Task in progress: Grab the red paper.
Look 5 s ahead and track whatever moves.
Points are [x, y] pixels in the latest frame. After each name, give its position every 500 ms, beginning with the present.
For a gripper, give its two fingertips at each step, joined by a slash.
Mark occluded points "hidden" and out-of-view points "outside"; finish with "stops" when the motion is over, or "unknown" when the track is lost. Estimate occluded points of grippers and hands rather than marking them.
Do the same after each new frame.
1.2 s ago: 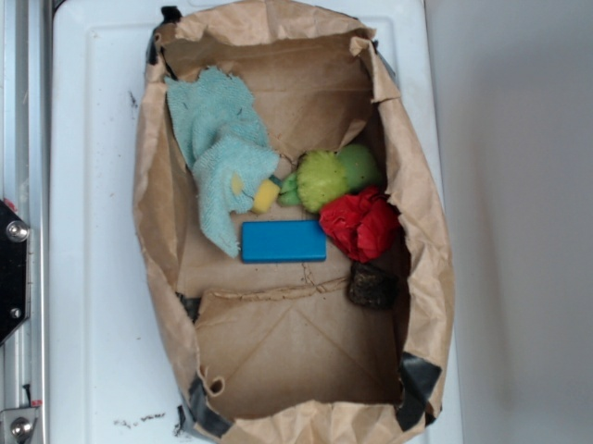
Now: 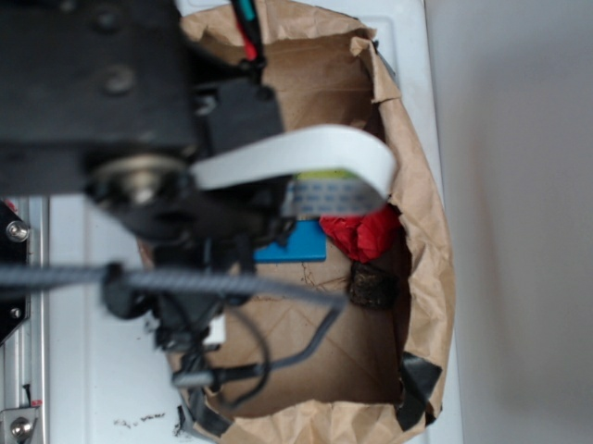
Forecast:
black robot gripper: [202, 333]/[213, 208] [265, 308]/[274, 198] [303, 291]/[311, 192] [297, 290]/[305, 193] [283, 283]/[297, 194] [308, 265]/[324, 186] [330, 267]/[346, 187] [335, 275]/[351, 195] [341, 276]/[362, 203] [350, 266]/[368, 203] [354, 254]/[366, 217]

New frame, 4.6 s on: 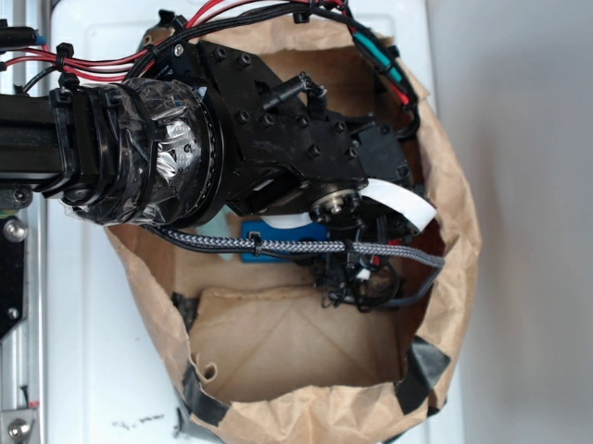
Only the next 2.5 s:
crumpled red paper: [361, 229] [358, 234] [348, 241] [332, 272] [307, 243] [287, 219]
blue rectangular block: [284, 241] [282, 242] [273, 243] [271, 241] stops
dark brown rock: [375, 289] [375, 290] [374, 295] hidden hidden [355, 311]
black robot gripper: [352, 265]/[370, 203] [352, 255]/[364, 219] [343, 258]/[355, 225] [332, 289]/[338, 252] [317, 262]/[321, 223] [304, 241]/[308, 201]

